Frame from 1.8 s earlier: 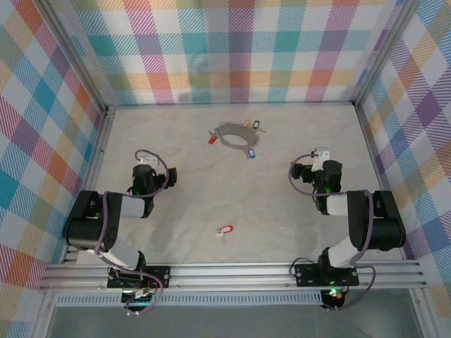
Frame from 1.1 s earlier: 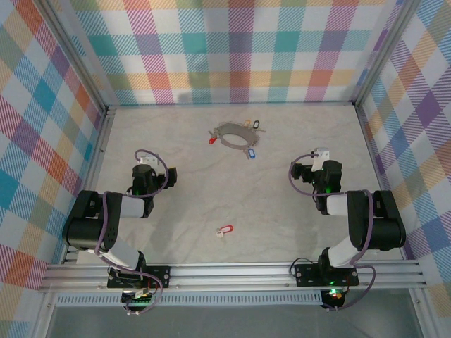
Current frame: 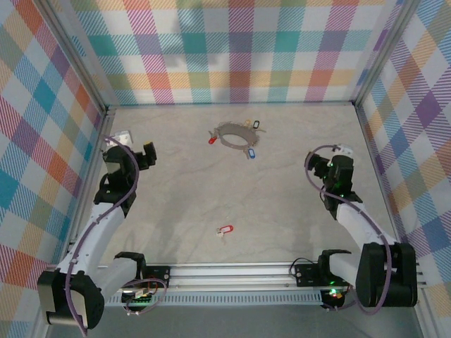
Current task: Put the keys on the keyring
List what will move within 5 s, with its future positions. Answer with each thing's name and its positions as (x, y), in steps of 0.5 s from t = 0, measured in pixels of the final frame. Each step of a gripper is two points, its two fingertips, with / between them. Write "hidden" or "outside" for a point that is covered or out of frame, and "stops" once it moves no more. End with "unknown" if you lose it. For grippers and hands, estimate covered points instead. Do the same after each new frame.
large metal keyring with tagged keys: (236, 136) (236, 136) (236, 136) (236, 135) (236, 135) (234, 135) (235, 138) (236, 147) (232, 167) (221, 178) (217, 183)
robot's left gripper: (117, 150)/(145, 144) (141, 161)/(166, 157) (138, 162)/(164, 158) (132, 160)/(159, 156) (131, 161)/(158, 157) (131, 161)/(158, 157) (132, 164)/(159, 160) (132, 164)/(159, 160) (134, 168)/(160, 164) (146, 174)/(171, 170) (162, 171)/(184, 166)
robot's right gripper: (314, 154)/(338, 162) (286, 147)/(307, 154) (224, 140)/(242, 141) (220, 139)/(238, 142) (211, 160)/(230, 161) (210, 140)/(230, 138) (220, 144)/(241, 143) (224, 156)/(245, 155) (206, 179)/(227, 175) (200, 200)/(219, 191) (227, 204)/(240, 186)

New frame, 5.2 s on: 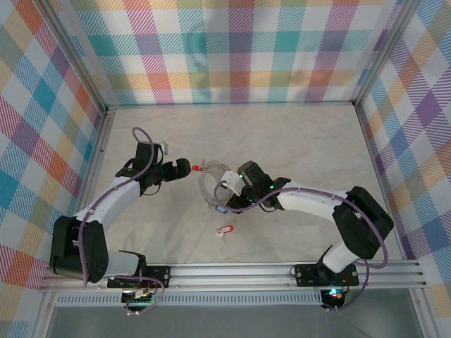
robot's left gripper: (165, 173)/(187, 167) (168, 176)/(190, 172) (167, 177)/(190, 174) (167, 177)/(190, 174) (169, 177)/(192, 175) (175, 179)/(197, 179) (176, 179)/(199, 180) (176, 180)/(199, 182) (184, 171)/(207, 174) (186, 180)/(210, 184) (194, 185)/(210, 193)
robot's right gripper: (228, 203)/(237, 188) (231, 203)/(235, 197) (226, 196)/(230, 192) (228, 202)/(232, 198) (227, 199)/(231, 197) (229, 196)/(231, 195) (231, 198)/(233, 197) (233, 194)/(238, 192) (242, 172)/(255, 168) (265, 156)/(289, 152) (265, 155)/(289, 151)

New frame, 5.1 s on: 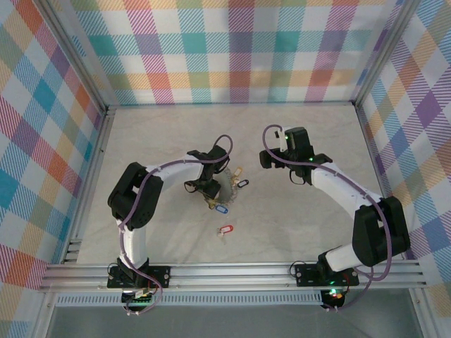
large metal keyring with tagged keys: (219, 184) (216, 188) (210, 196) (211, 196) (214, 193) (217, 191) stops
robot's left gripper: (195, 185)/(209, 194) (201, 189)/(208, 198) (182, 180)/(196, 187) (193, 198)/(204, 197) (199, 198)/(210, 195) (205, 184)/(216, 183) (207, 178)/(218, 179) (206, 179)/(217, 178) stops
robot's right gripper: (265, 156)/(288, 151) (259, 161)/(277, 155) (232, 171)/(241, 168) (219, 176)/(224, 176) (225, 187)/(230, 188) (231, 201)/(236, 201) (235, 184)/(240, 182) (237, 197)/(244, 195) (232, 191)/(240, 191) (231, 211)/(237, 210) (227, 190)/(236, 182)

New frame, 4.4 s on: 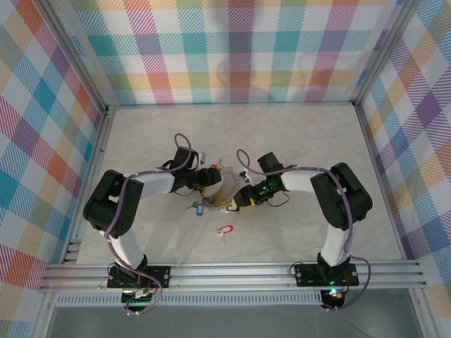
robot's left gripper: (209, 182)/(220, 178) (208, 182)/(219, 178) (207, 180)/(217, 176) (205, 181)/(216, 176) (204, 181)/(215, 176) (196, 175)/(208, 171) (191, 176)/(204, 172) (189, 177)/(202, 174) (188, 179)/(200, 175) (187, 180)/(200, 176) (191, 175)/(203, 173)
robot's right gripper: (233, 205)/(239, 205) (229, 195)/(237, 188) (228, 204)/(238, 194) (231, 215)/(241, 206) (225, 214)/(234, 209) (235, 191)/(244, 191) (240, 195)/(243, 199) (237, 194)/(239, 198) (234, 192)/(236, 196) (233, 192)/(234, 194) (233, 191)/(233, 192)

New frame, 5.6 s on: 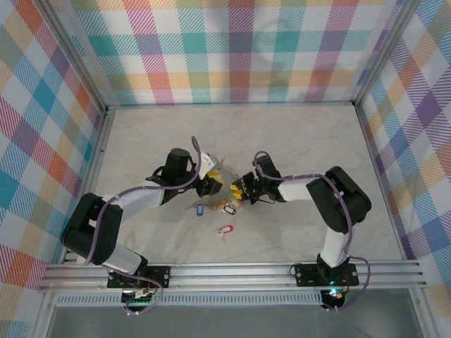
robot's left gripper: (219, 175)/(224, 183) (216, 177)/(221, 185) (195, 168)/(203, 176) (192, 172)/(200, 179) (191, 174)/(199, 181) (191, 175)/(199, 183) stops
robot's right gripper: (232, 188)/(234, 192) (242, 171)/(247, 178) (245, 177)/(256, 160) (243, 201)/(242, 191) (242, 201)/(240, 193) (239, 199)/(238, 192) (236, 192)/(236, 187) (235, 191)/(235, 185) (237, 195)/(236, 189) stops

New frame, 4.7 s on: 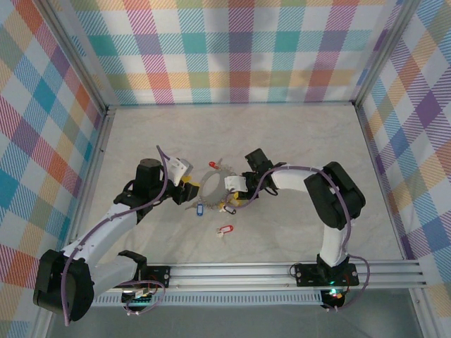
robot's left gripper: (190, 178)/(199, 185) (190, 178)/(198, 185) (190, 178)/(198, 185) (190, 178)/(198, 185) (192, 175)/(200, 184) (201, 165)/(207, 173) (208, 160)/(212, 169) (214, 167)/(217, 175) (217, 171)/(220, 178) stops
robot's right gripper: (235, 196)/(234, 190) (234, 195)/(234, 189) (231, 191)/(230, 185) (229, 188)/(229, 186) (229, 187)/(229, 187) (229, 179)/(229, 178) (225, 175)/(225, 174) stops

